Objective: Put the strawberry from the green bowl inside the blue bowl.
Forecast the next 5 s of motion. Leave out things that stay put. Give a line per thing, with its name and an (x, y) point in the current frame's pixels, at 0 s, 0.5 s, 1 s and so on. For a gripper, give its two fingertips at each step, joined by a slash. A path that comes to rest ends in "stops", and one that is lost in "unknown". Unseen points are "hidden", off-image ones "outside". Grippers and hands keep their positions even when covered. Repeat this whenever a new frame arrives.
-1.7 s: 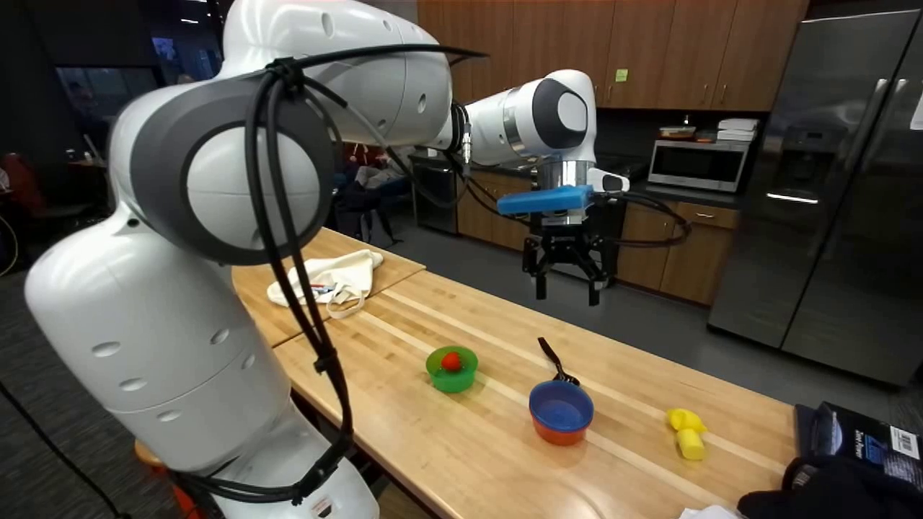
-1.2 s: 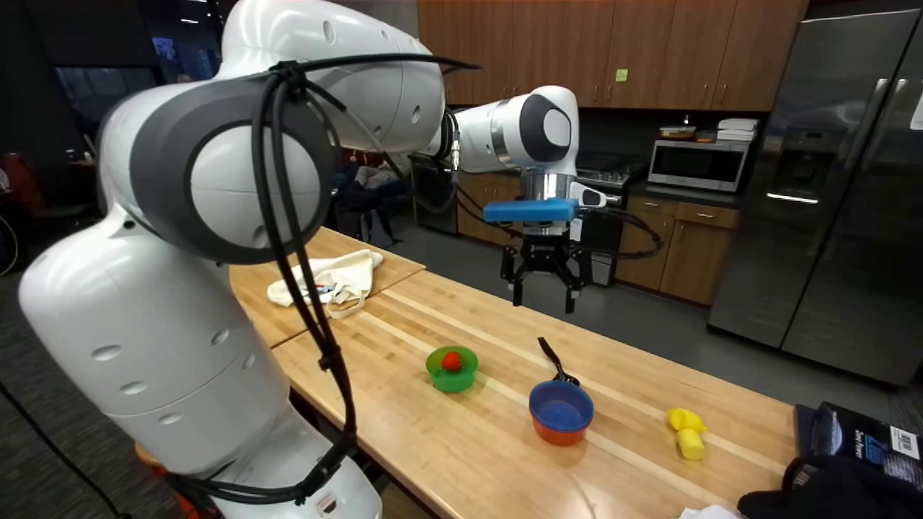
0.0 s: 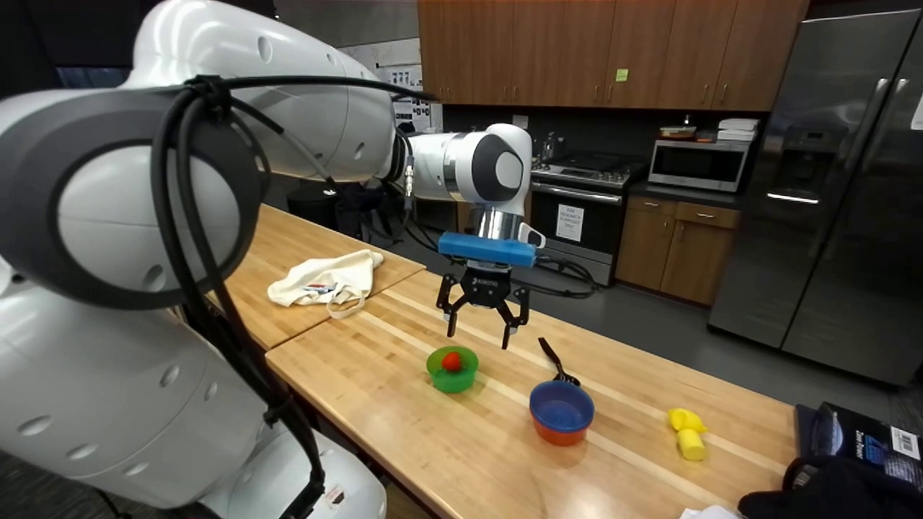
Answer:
gripper: (503, 349)/(454, 338) (494, 346)/(446, 335) (472, 337)/(429, 326) (470, 331)/(428, 322) (468, 333)/(426, 324) (468, 333)/(426, 324) (465, 332)/(424, 324) (453, 339)/(414, 333) (455, 352)/(420, 342) (456, 363)/(426, 353) (454, 367)/(432, 359)

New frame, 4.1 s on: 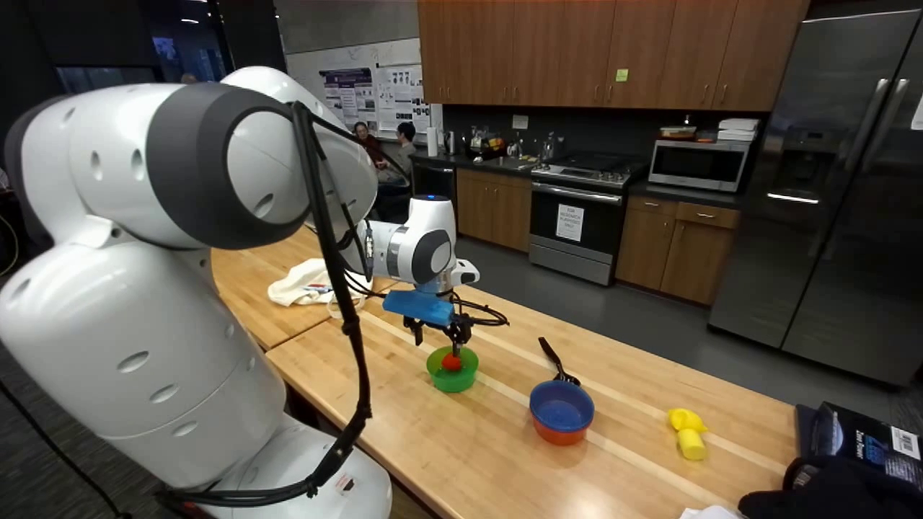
gripper: (455, 355)/(422, 346) (454, 365)/(430, 357) (456, 365)/(431, 356) (466, 356)/(436, 346) (467, 356)/(446, 349) (464, 360)/(448, 354) (469, 354)/(440, 343) (470, 350)/(443, 338) (466, 366)/(438, 353) (466, 379)/(440, 366) (455, 384)/(444, 378)

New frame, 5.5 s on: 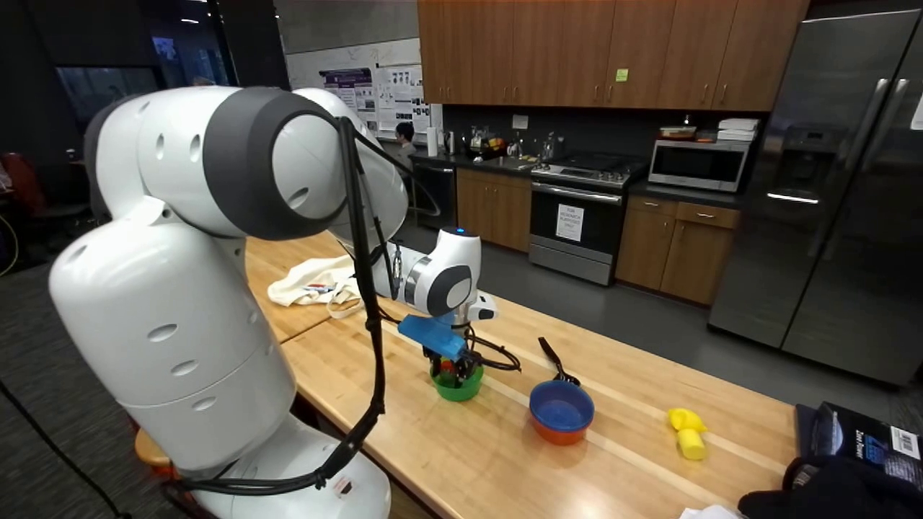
gripper: (457, 387)/(438, 376) (466, 381)/(435, 364) (461, 376)/(432, 362) (461, 373)/(432, 359) (459, 367)/(431, 351) (451, 361)/(437, 353) (449, 359)/(443, 356) (461, 364)/(439, 352) (464, 354)/(433, 338) (476, 354)/(443, 339) (477, 369)/(445, 353)

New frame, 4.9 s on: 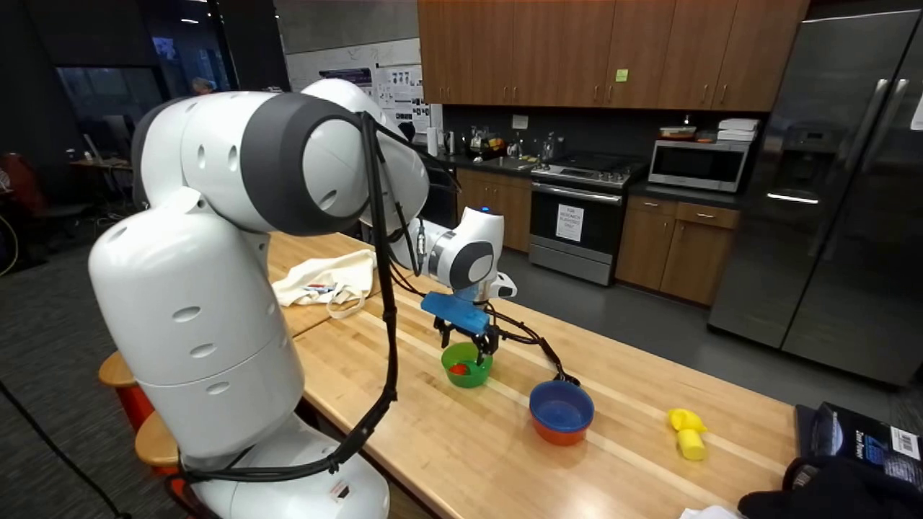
gripper: (478, 364)/(446, 349) (472, 379)/(440, 363) (459, 387)/(440, 377) (467, 384)/(435, 369) (471, 371)/(439, 357) (475, 364)/(444, 350) (478, 367)/(448, 352) (482, 372)/(454, 357) (473, 373)/(462, 367) (468, 370)/(465, 369) (463, 384)/(443, 376)

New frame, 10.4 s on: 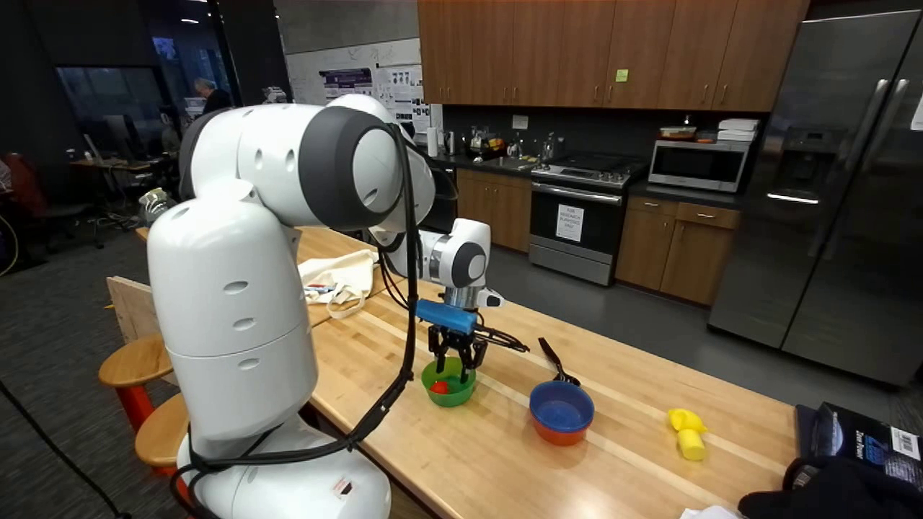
red strawberry: (440, 388) (440, 388) (440, 388) (440, 388) (440, 388) (440, 379) (454, 368) (474, 357) (495, 346) (523, 348) (541, 355)
gripper: (463, 382)/(441, 373) (464, 386)/(438, 375) (461, 390)/(433, 378) (452, 396)/(432, 388) (450, 396)/(432, 389) (450, 386)/(432, 379) (453, 371)/(435, 364) (472, 359)/(454, 352) (506, 351)/(487, 344) (535, 355)/(515, 346) (554, 363)/(534, 354)

